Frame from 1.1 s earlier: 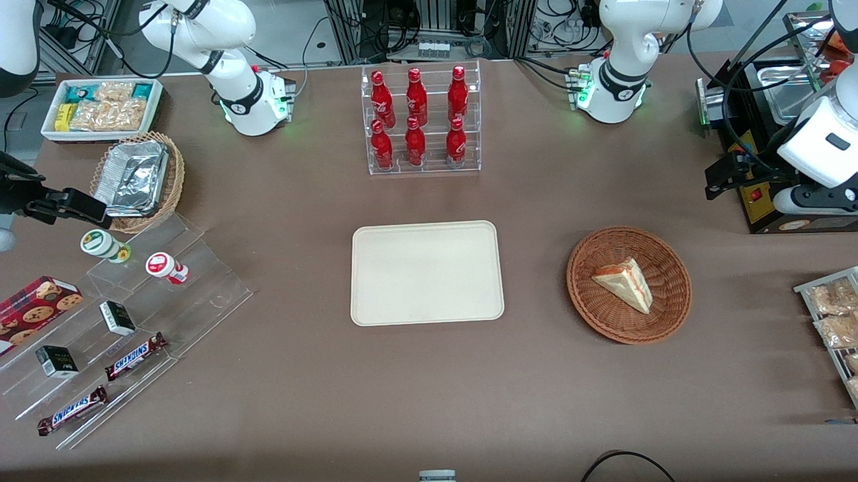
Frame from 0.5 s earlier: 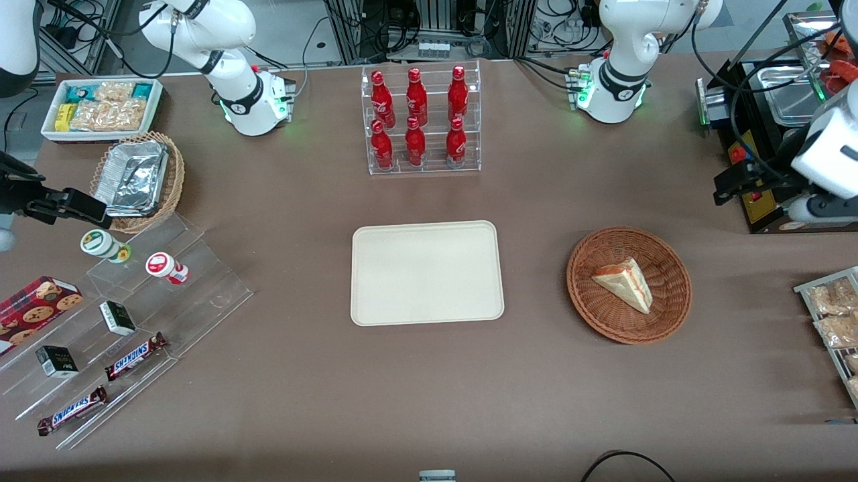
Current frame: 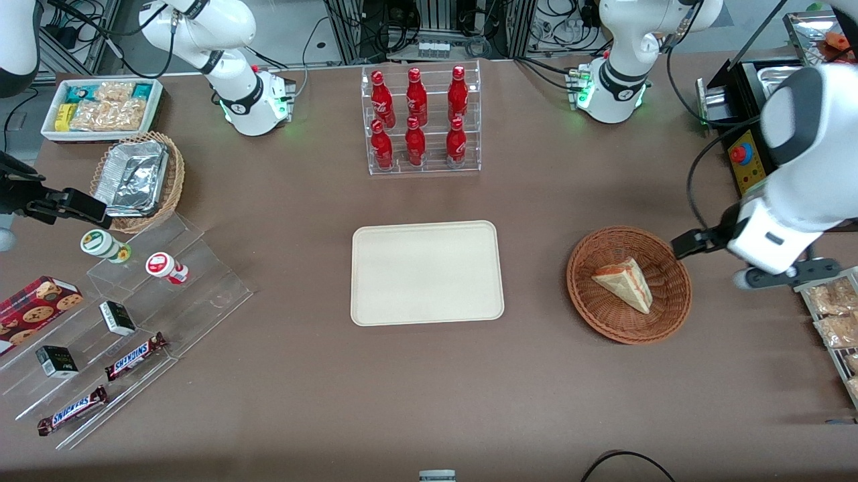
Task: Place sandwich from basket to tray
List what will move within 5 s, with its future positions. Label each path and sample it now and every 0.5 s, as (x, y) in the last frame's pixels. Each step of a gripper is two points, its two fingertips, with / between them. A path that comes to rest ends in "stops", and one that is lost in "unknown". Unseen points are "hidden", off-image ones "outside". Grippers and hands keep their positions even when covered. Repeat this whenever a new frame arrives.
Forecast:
triangular sandwich: (625, 284) (625, 284) (625, 284) (625, 284) (623, 284) (618, 285) (613, 285) (566, 287) (498, 281) (438, 274) (426, 270)
gripper: (677, 256)/(725, 247) (641, 280)/(678, 262) (629, 283)/(657, 261) (622, 280)/(648, 258) (617, 283)/(641, 261) (620, 280)/(629, 270) (623, 272)/(629, 268) (561, 266)/(568, 263) (481, 259)/(488, 257) (434, 256)/(440, 255) (425, 254)/(431, 254)

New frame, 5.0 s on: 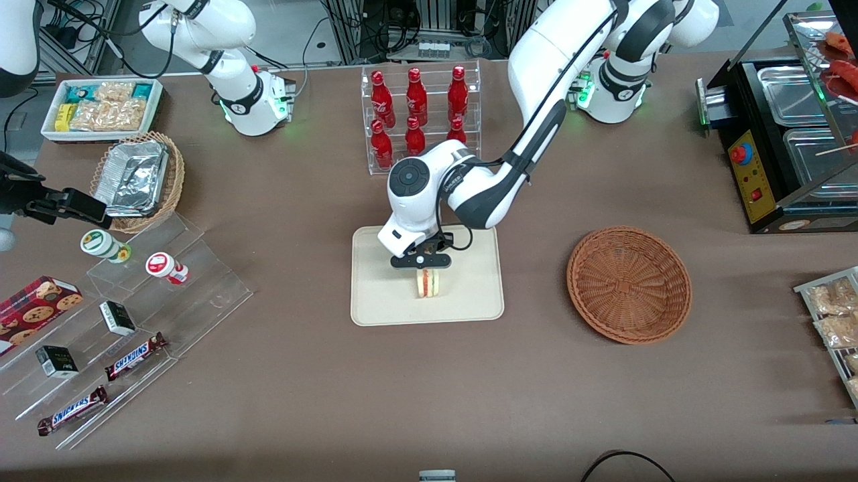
gripper: (425, 254)/(431, 254) (430, 254)/(436, 253) (424, 252)/(439, 251) (407, 254)/(444, 251) (463, 249)/(507, 236) (570, 220)/(621, 211) (675, 220)/(728, 219) (715, 209)/(769, 211) (702, 205)/(757, 210) (713, 199)/(769, 203) (720, 186)/(776, 187)

